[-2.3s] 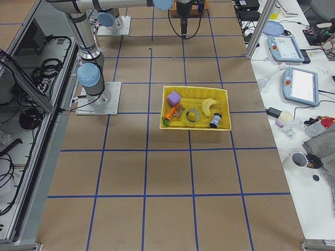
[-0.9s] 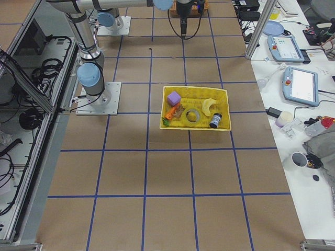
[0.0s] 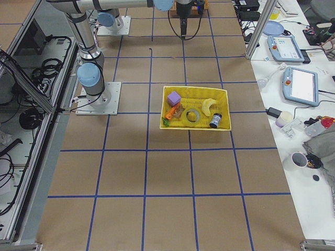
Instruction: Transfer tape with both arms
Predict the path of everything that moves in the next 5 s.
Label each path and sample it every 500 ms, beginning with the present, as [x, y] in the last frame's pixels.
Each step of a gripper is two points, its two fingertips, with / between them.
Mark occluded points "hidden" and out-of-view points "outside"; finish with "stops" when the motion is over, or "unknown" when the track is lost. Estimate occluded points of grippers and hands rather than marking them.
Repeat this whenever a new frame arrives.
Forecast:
yellow tape roll: [191, 117] [191, 117] [191, 117] [191, 117] [191, 117] [191, 117] [190, 118] [189, 119] [195, 99] [201, 80] [199, 69]
robot's right gripper: [183, 29]/[183, 39] [183, 30]/[183, 40] [186, 40]/[185, 50] [189, 63]/[190, 76] [190, 88]/[194, 102] [188, 100]/[193, 112] [186, 105]/[189, 114] [186, 109]/[188, 112] [194, 96]/[195, 99] [199, 64]/[201, 67] [195, 49]/[196, 51]

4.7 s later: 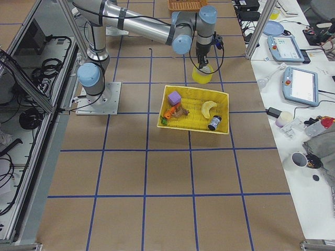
yellow tape roll: [203, 74] [197, 67] [192, 61] [187, 55] [187, 55] [187, 55] [187, 55] [187, 55] [187, 52] [187, 48] [186, 44]
robot's left gripper: outside/[178, 2] outside/[178, 1] outside/[178, 1] outside outside [180, 1]/[181, 7] [186, 21]/[189, 26] [187, 38]/[189, 44] [182, 49]/[183, 54] [183, 50]/[183, 53] [186, 41]/[186, 42]
robot's right gripper: [199, 57]/[200, 60] [193, 48]/[194, 50] [186, 49]/[187, 51] [184, 49]/[186, 52] [187, 37]/[191, 45] [187, 35]/[189, 45] [185, 34]/[186, 44] [187, 30]/[188, 40] stops

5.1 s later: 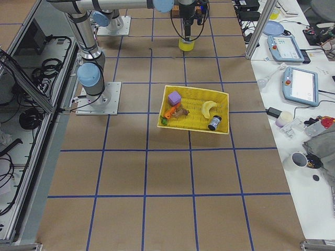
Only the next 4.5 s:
robot's left gripper: [187, 36]/[187, 38] [189, 11]/[189, 13] outside outside outside/[185, 0] outside outside outside/[181, 1] outside/[176, 2] outside/[175, 3]

